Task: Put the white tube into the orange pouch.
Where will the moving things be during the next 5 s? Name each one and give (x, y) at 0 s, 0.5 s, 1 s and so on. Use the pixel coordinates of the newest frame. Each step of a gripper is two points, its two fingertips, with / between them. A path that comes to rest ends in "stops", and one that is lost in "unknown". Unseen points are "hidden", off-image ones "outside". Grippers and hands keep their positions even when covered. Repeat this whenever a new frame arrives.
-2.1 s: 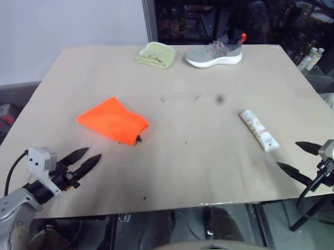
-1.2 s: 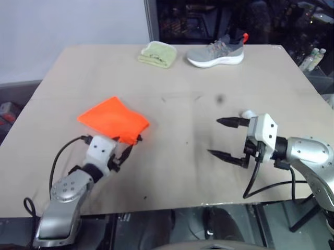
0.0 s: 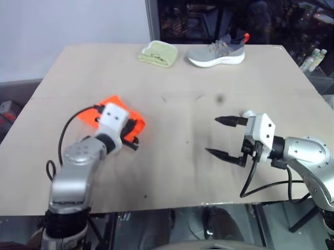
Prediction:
orange drawstring pouch: (113, 119) (129, 123) (130, 124) (130, 126) (130, 125) (128, 125) (130, 125) (133, 126) (137, 126) (142, 127) (145, 127)
white tube: (259, 130) (257, 130) (248, 125) (238, 121) (207, 126) (171, 131) (159, 133) (156, 132) (153, 131) (153, 130) (152, 129)
left gripper: (134, 120)/(137, 121) (142, 107)/(144, 108) (141, 109)/(143, 110) (140, 109)/(141, 111) (142, 112)/(143, 113) (144, 115)/(145, 117) (148, 116)/(150, 118) (155, 116)/(157, 118) (159, 116)/(161, 118) (158, 117)/(160, 119) (154, 110)/(156, 112)
right gripper: (214, 119)/(205, 148) (257, 119)/(239, 130) (250, 121)/(238, 126) (240, 117)/(232, 122) (210, 122)/(203, 130) (175, 126)/(170, 137) (165, 127)/(162, 140) (162, 125)/(159, 137) (160, 123)/(158, 136) (162, 116)/(158, 135) (175, 108)/(162, 123)

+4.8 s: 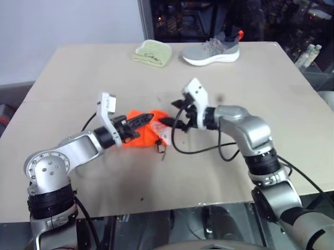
orange drawstring pouch: (144, 129) (147, 125) (164, 114) (168, 108) (167, 107) (166, 105) (165, 105) (166, 103) (166, 102) (166, 104) (165, 107)
white tube: (151, 130) (152, 127) (165, 120) (167, 116) (167, 114) (167, 112) (167, 110) (168, 107) (169, 105) hidden hidden
left gripper: (152, 114)/(154, 116) (157, 104)/(158, 106) (162, 89)/(164, 91) (163, 79)/(165, 81) (164, 77)/(165, 79) (165, 74)/(166, 76) (166, 75)/(168, 77) (166, 76)/(168, 78) (166, 78)/(168, 80) (166, 80)/(168, 82) (166, 82)/(168, 84)
right gripper: (171, 103)/(158, 120) (181, 116)/(168, 127) (185, 123)/(173, 132) (180, 125)/(167, 135) (181, 125)/(168, 135) (182, 125)/(169, 135) (178, 121)/(165, 130) (178, 112)/(165, 121) (177, 105)/(164, 113) (180, 105)/(172, 110) (183, 105)/(180, 107)

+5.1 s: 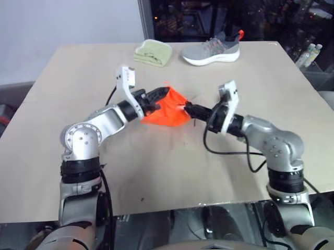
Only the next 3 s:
orange drawstring pouch: (166, 109) (174, 112) (179, 113) (177, 114) (175, 114) stops
left gripper: (168, 87)/(170, 89) (188, 106)/(190, 118) (209, 116)/(208, 134) (213, 116)/(210, 126) (205, 96)/(207, 104) (191, 99)/(194, 105) (186, 96)/(192, 105)
right gripper: (186, 105)/(184, 107) (203, 121)/(201, 124) (211, 129)/(209, 132) (209, 117)/(208, 119) (206, 86)/(204, 89) (202, 33)/(200, 35) (238, 59)/(236, 61)

